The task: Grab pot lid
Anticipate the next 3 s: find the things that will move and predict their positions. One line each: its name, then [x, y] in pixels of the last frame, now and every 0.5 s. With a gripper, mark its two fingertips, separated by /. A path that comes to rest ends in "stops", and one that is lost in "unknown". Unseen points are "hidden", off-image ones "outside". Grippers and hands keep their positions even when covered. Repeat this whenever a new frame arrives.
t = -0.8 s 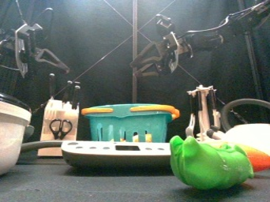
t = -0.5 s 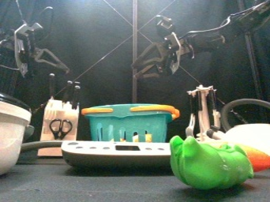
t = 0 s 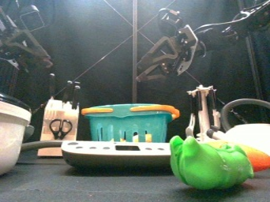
right gripper: [138, 66]/[137, 79] [141, 71]/[140, 85] [145, 76]/[144, 90] [145, 82]/[144, 95] [145, 87]/[144, 100] [144, 89]/[145, 102] [144, 91]/[145, 103]

